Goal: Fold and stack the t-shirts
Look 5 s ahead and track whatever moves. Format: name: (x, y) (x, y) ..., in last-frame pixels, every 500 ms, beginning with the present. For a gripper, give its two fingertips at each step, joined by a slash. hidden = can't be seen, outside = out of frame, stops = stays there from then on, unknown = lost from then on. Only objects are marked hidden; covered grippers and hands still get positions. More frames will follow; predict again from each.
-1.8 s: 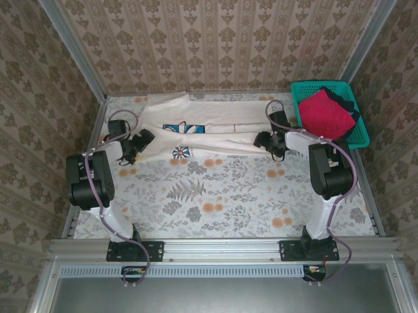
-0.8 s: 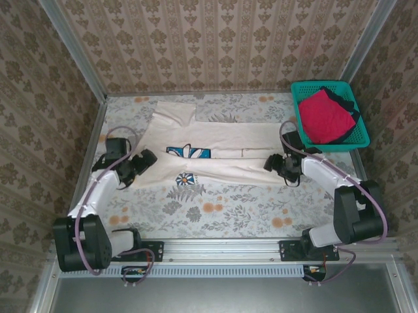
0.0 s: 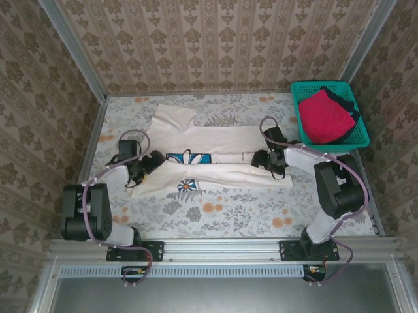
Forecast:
white t-shirt with blue flower print: (209, 156) (206, 164) stops
robot's left gripper: (146, 175)/(161, 161) (139, 176)/(156, 161) (132, 132)/(145, 124) (144, 123)/(152, 122) (145, 128)/(153, 128) (151, 130)/(156, 131) (149, 132)/(156, 133) (145, 137)/(150, 137) (151, 137)/(152, 137) (147, 131)/(148, 131) (146, 131)/(146, 132)
robot's right gripper: (256, 164)/(271, 169) (256, 161)/(272, 165) (249, 141)/(265, 145) (249, 143)/(266, 147) (250, 147)/(267, 151) (250, 148)/(267, 152) (250, 148)/(266, 152) (250, 148)/(266, 153) (250, 148)/(266, 153) (259, 126)/(273, 130) (274, 124)/(281, 127)

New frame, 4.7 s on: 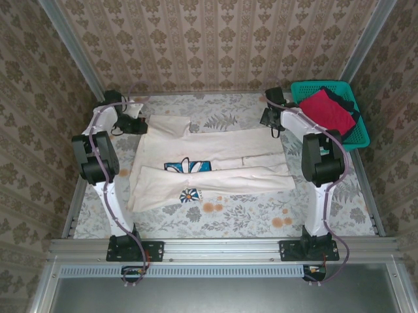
white t-shirt with blue flower print: (205, 164) (204, 163) (204, 163) (204, 163) (204, 164) (205, 167) (205, 174) (205, 176) stops
robot's left gripper: (147, 131)/(147, 131) (146, 131)/(146, 131) (147, 131)/(147, 131) (147, 130)/(147, 130) (145, 125)/(145, 125) (145, 146)/(145, 146) (139, 156)/(140, 156) (140, 164)/(140, 164) (141, 170)/(141, 171) (141, 182)/(142, 182) (135, 181)/(135, 182)
robot's right gripper: (267, 121)/(278, 124) (273, 126)/(280, 129) (271, 124)/(277, 126) (274, 125)/(274, 125) (275, 123)/(276, 123) (281, 131)/(281, 131) (285, 147)/(285, 147) (287, 155)/(287, 155) (287, 159)/(287, 159) stops

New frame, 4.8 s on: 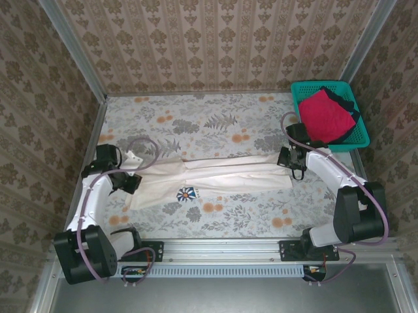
white t-shirt with blue flower print: (204, 179) (204, 179) (204, 180) (204, 181) (203, 181) (203, 181) (207, 172) (212, 163) (210, 165) (209, 164) (210, 161)
robot's left gripper: (137, 183)/(137, 183) (135, 183)/(135, 184) (140, 194)/(141, 194) (138, 201)/(140, 202) (123, 170)/(146, 177) (142, 174)/(161, 163) (147, 169)/(164, 156) (166, 123)/(184, 116) (184, 110)/(201, 104) (174, 101)/(193, 95) (176, 141)/(193, 133)
robot's right gripper: (287, 162)/(287, 162) (289, 163)/(289, 163) (288, 171)/(289, 171) (287, 172)/(289, 173) (269, 158)/(288, 161) (242, 163)/(258, 164) (248, 169)/(259, 171) (238, 180)/(249, 181) (214, 191)/(226, 189) (218, 141)/(231, 141) (204, 129)/(214, 129)

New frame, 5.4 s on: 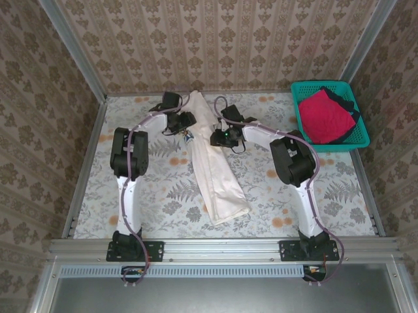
white t-shirt with blue flower print: (212, 160) (208, 157) (204, 157) (204, 157) (204, 157) (204, 157) (200, 159) stops
robot's left gripper: (183, 129)/(193, 123) (191, 114)/(201, 110) (185, 116)/(201, 109) (185, 123)/(205, 122) (199, 162)/(219, 163) (209, 176)/(227, 182) (199, 195)/(214, 201) (191, 196)/(207, 200) stops
robot's right gripper: (212, 143)/(219, 144) (206, 147)/(211, 148) (202, 142)/(213, 145) (223, 118)/(232, 125) (218, 124)/(226, 131) (217, 121)/(225, 128) (216, 118)/(224, 124) (219, 123)/(226, 131) (218, 125)/(218, 126) (215, 123)/(215, 123) (208, 118)/(208, 118)

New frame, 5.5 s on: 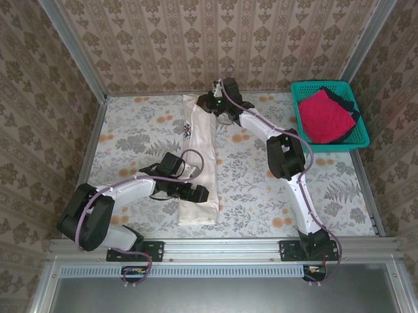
robot's right gripper: (197, 102)/(197, 103) (204, 130)/(205, 131) (212, 112)/(219, 118) (218, 104)/(224, 109) (217, 103)/(221, 106) (219, 103)/(219, 103) (213, 97)/(213, 97) (207, 96)/(214, 100) (209, 99)/(218, 104) (189, 105)/(196, 107) (199, 118)/(206, 122)

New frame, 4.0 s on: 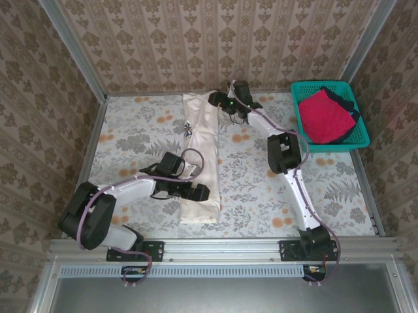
white t-shirt with blue flower print: (200, 158) (200, 159) (201, 159) (209, 153) (220, 147) stops
robot's left gripper: (193, 193)/(208, 196) (193, 192)/(208, 196) (193, 192)/(209, 195) (201, 185)/(215, 188) (211, 176)/(223, 180) (197, 159)/(209, 162) (176, 146)/(193, 153) (163, 149)/(178, 167) (164, 161)/(177, 181) stops
robot's right gripper: (209, 99)/(218, 104) (189, 105)/(197, 107) (199, 119)/(205, 122) (204, 114)/(211, 119) (221, 102)/(232, 110) (228, 110)/(245, 114) (221, 153)/(238, 141) (210, 203)/(215, 183) (214, 207)/(216, 195) (212, 208)/(213, 196) (210, 205)/(210, 196)

